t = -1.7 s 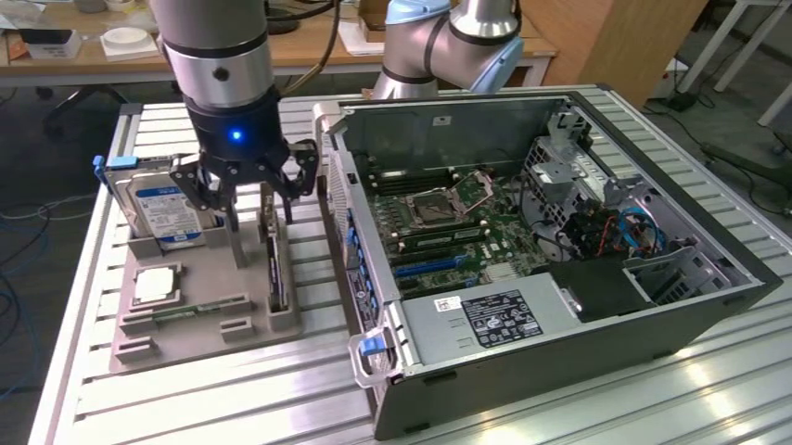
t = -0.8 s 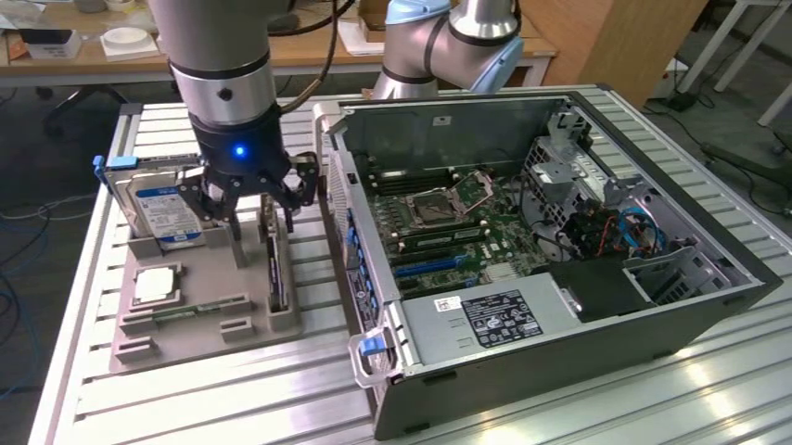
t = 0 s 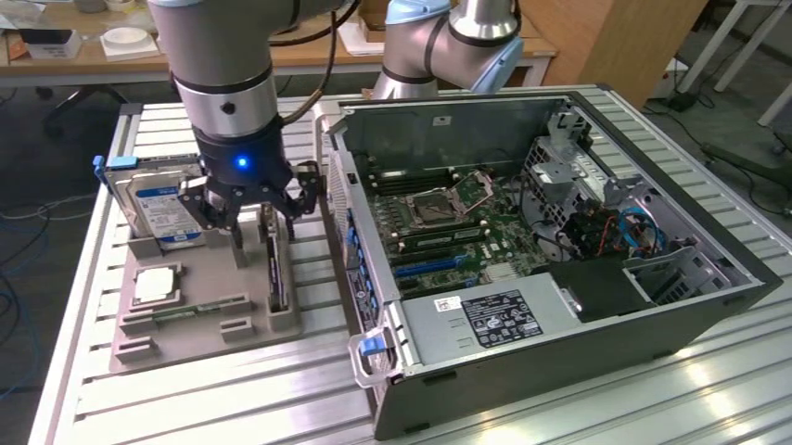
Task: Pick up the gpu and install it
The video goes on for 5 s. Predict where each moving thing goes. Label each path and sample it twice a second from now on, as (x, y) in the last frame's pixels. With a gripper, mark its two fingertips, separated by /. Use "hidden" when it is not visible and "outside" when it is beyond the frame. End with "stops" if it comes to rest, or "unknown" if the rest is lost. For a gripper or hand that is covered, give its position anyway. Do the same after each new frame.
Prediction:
gripper: (290, 236)/(244, 244) (292, 240)/(247, 248) (293, 245)/(248, 253) (293, 249)/(249, 257) (294, 254)/(250, 261) stops

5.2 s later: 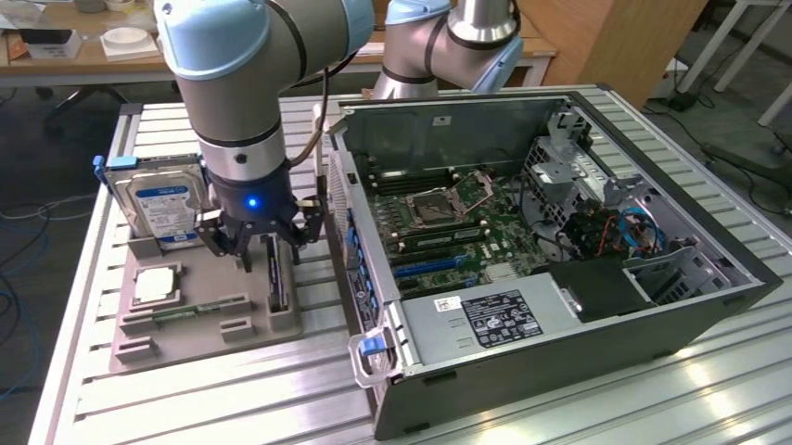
gripper: (295, 260)/(252, 266) (297, 259)/(255, 266) (300, 259)/(257, 265) (300, 259)/(258, 266) (300, 258)/(258, 266) (300, 259)/(258, 266) (297, 259)/(261, 266) (293, 261)/(266, 266) stops

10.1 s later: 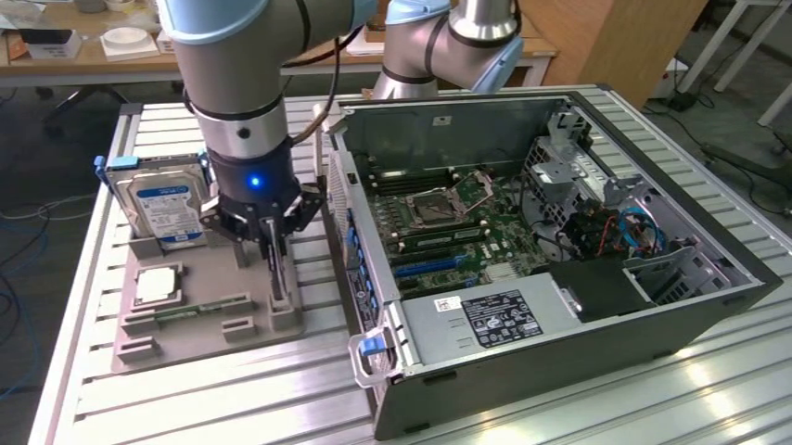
graphics card: (273, 248) (272, 242) (271, 236) (269, 228) (268, 221) (267, 215) (266, 208) (265, 200) (264, 192) (262, 184) (260, 176)
gripper: (282, 251)/(268, 254) (281, 244)/(267, 246) (280, 237)/(265, 240) (279, 232)/(264, 234) (278, 225)/(263, 227) (277, 218)/(261, 221) (276, 212)/(260, 214) (274, 205)/(259, 207) (273, 198)/(257, 201) (272, 191)/(256, 193) (271, 182)/(254, 184)

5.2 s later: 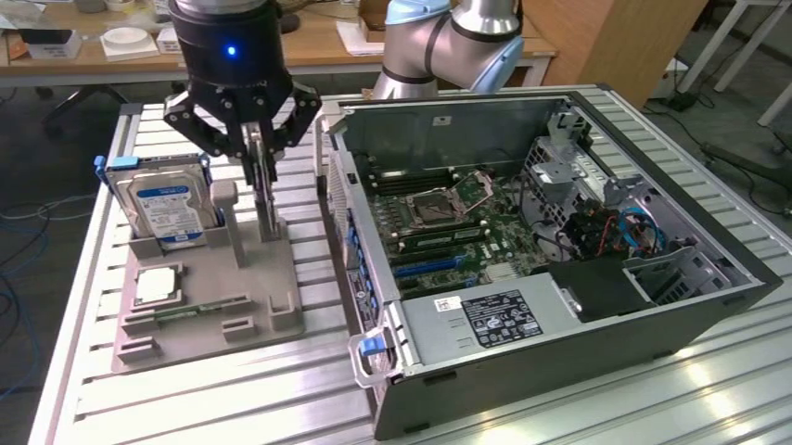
graphics card: (260, 172) (258, 160) (256, 150) (255, 141) (255, 141) (255, 141) (254, 139) (254, 136) (254, 135) (261, 134) (272, 133)
gripper: (270, 179)/(254, 181) (269, 169)/(252, 171) (267, 158)/(250, 161) (266, 151)/(248, 153) (266, 153)/(248, 155) (266, 153)/(248, 156) (266, 151)/(247, 153) (266, 148)/(247, 151) (267, 148)/(248, 150) (273, 147)/(255, 149) (282, 146)/(264, 149)

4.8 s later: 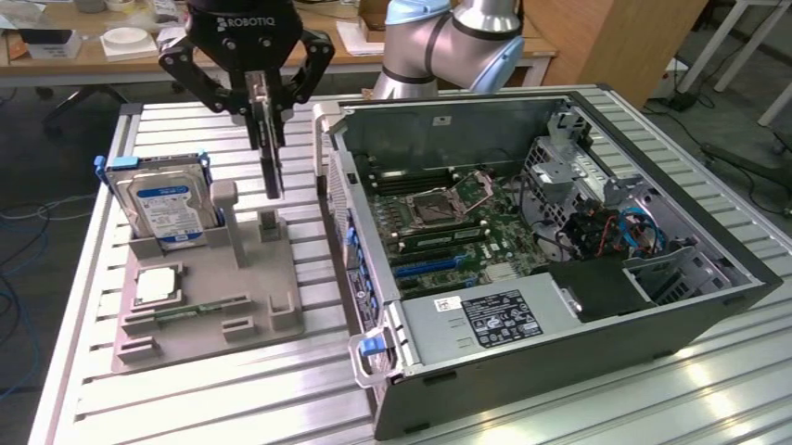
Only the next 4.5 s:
graphics card: (266, 133) (278, 132) (288, 132) (299, 131) (307, 130) (314, 130) (323, 129) (334, 129) (346, 128) (353, 127)
gripper: (278, 147)/(260, 149) (288, 146)/(270, 148) (297, 145)/(279, 147) (307, 144)/(289, 146) (313, 144)/(296, 146) (320, 143)/(303, 145) (328, 143)/(311, 145) (337, 142)/(320, 144) (348, 141)/(331, 143) (359, 140)/(342, 142)

